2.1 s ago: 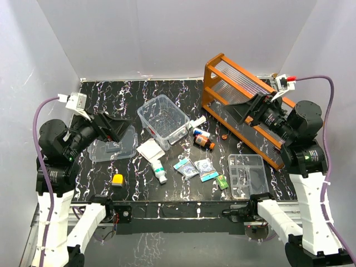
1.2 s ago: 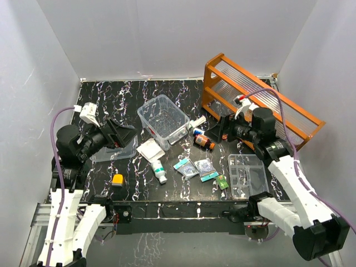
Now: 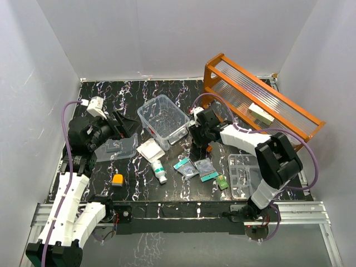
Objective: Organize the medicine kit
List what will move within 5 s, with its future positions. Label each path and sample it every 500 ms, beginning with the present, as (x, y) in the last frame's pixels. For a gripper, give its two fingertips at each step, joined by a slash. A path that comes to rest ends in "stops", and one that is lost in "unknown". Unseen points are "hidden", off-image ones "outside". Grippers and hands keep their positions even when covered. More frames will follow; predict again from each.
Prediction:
brown medicine bottle with orange cap: (203, 144) (202, 144) (197, 141) (186, 143) (180, 141) (180, 144) (180, 146) (182, 146) (180, 145) (174, 134) (166, 115)
robot's left gripper: (127, 123)/(141, 121) (127, 124)/(141, 122) (136, 124)/(149, 128) (159, 120)/(169, 137) (171, 127)/(177, 150) (172, 125)/(176, 146) (179, 137)/(179, 147) (178, 137)/(178, 147) (178, 140)/(181, 150) (175, 139)/(179, 147) (159, 115)/(166, 119)
robot's right gripper: (196, 143)/(205, 138) (197, 146)/(204, 142) (189, 142)/(196, 139) (178, 141)/(183, 143) (175, 140)/(178, 144) (174, 144)/(178, 149) (175, 145)/(179, 150) (174, 142)/(182, 152) (178, 139)/(186, 143) (185, 124)/(197, 123) (204, 109)/(217, 108)

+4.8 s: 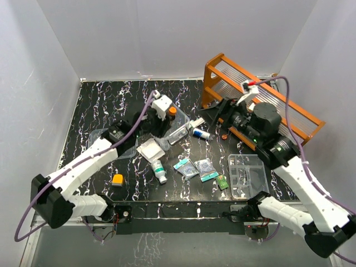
brown medicine bottle with orange cap: (166, 115) hidden hidden hidden hidden (152, 118) stops
robot's left gripper: (164, 120)/(171, 126) (156, 116)/(163, 120) (151, 114)/(157, 118) (144, 117)/(150, 122) (143, 118)/(148, 123) (141, 115)/(149, 122) (150, 117)/(155, 121) (149, 117)/(150, 119) (149, 110)/(154, 114) (137, 94)/(153, 101) (133, 120)/(149, 126)
robot's right gripper: (199, 111)/(212, 109) (203, 117)/(216, 117) (202, 121)/(213, 123) (199, 122)/(210, 124) (199, 122)/(210, 125) (199, 124)/(210, 128) (199, 124)/(210, 127) (199, 126)/(210, 129) (199, 128)/(208, 131) (191, 136)/(203, 137) (179, 160)/(193, 157)

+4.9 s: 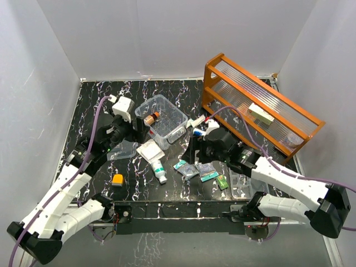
white bottle with green label: (159, 171) (159, 171) (159, 171) (158, 171) (157, 173) (162, 170) (168, 165) (167, 164) (165, 164) (163, 166) (162, 162)
robot's left gripper: (133, 120)/(149, 126) (129, 120)/(147, 126) (123, 120)/(144, 124) (123, 117)/(144, 121) (126, 117)/(147, 123) (133, 121)/(151, 133) (156, 145)/(164, 162) (164, 153)/(168, 166) (166, 162)/(169, 171) (166, 162)/(168, 168) (165, 163)/(167, 169)
robot's right gripper: (182, 157)/(196, 155) (167, 173)/(182, 168) (159, 180)/(171, 175) (161, 178)/(168, 176) (162, 180)/(167, 176) (165, 169)/(169, 166) (173, 162)/(177, 159) (173, 161)/(176, 159) (171, 160)/(174, 158) (169, 161)/(172, 160) (169, 161)/(171, 160)

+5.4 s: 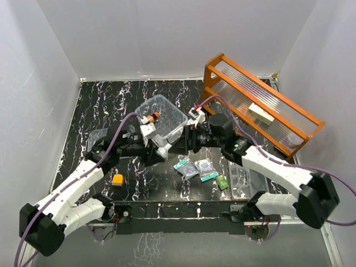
white bottle with green label: (160, 153) (159, 141) (158, 130) (158, 122) hidden hidden hidden (155, 125) stops
robot's left gripper: (161, 151)/(165, 159) (161, 113)/(168, 118) (161, 119)/(167, 124) (157, 120)/(162, 125) (154, 121)/(160, 126) (151, 121)/(157, 126) (148, 123)/(156, 131) (148, 117)/(157, 125) (143, 97)/(158, 103) (136, 134)/(149, 137) (144, 143)/(149, 143)
robot's right gripper: (168, 150)/(176, 147) (182, 126)/(193, 124) (183, 130)/(195, 128) (184, 131)/(195, 129) (184, 130)/(196, 129) (183, 131)/(195, 130) (183, 131)/(195, 130) (183, 131)/(195, 130) (181, 135)/(194, 135) (180, 141)/(190, 144) (183, 144)/(193, 147)

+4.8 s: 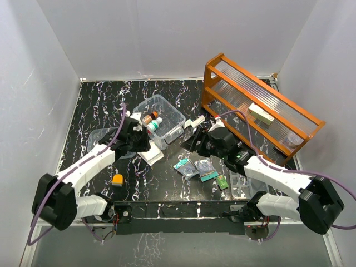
white gauze packet: (150, 152) (150, 152) (152, 158) (154, 164) (155, 164) (156, 164) (155, 161) (153, 145) (160, 115) (165, 120) (162, 127)
robot's left gripper: (142, 146)/(149, 146) (143, 144)/(150, 144) (147, 154)/(153, 153) (145, 155)/(155, 154) (145, 160)/(154, 159) (149, 162)/(151, 161) (147, 162)/(148, 162) (143, 146)/(144, 146) (151, 109)/(152, 109) (161, 118)/(161, 118) (159, 125)/(159, 125)
robot's right gripper: (182, 144)/(192, 148) (184, 144)/(194, 147) (184, 144)/(195, 147) (182, 148)/(191, 151) (174, 158)/(183, 160) (174, 156)/(182, 158) (174, 154)/(183, 156) (180, 140)/(189, 143) (188, 137)/(198, 140) (190, 135)/(201, 139) (191, 136)/(202, 139)

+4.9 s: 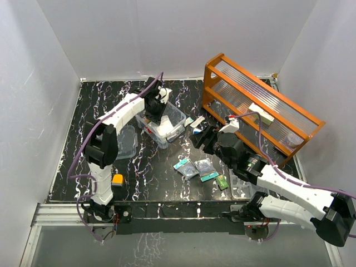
clear sachet with teal header: (186, 169) (186, 169) (186, 169) (186, 169) (186, 169) (186, 169) (186, 169) (186, 169) (186, 169) (184, 168) (179, 167)
robot's left gripper: (159, 124)/(160, 125) (157, 130)/(158, 130) (155, 132)/(157, 133) (157, 125)/(160, 127) (158, 132)/(159, 132) (159, 132)/(160, 132) (157, 118)/(162, 119) (146, 127)/(158, 129) (149, 154)/(159, 153) (159, 169)/(168, 166) (166, 171)/(173, 168)
robot's right gripper: (191, 136)/(202, 139) (190, 136)/(201, 140) (190, 136)/(201, 140) (190, 136)/(201, 140) (191, 136)/(202, 140) (191, 136)/(202, 140) (191, 140)/(203, 143) (190, 161)/(201, 161) (188, 168)/(195, 168) (187, 171)/(191, 171) (182, 170)/(185, 170)

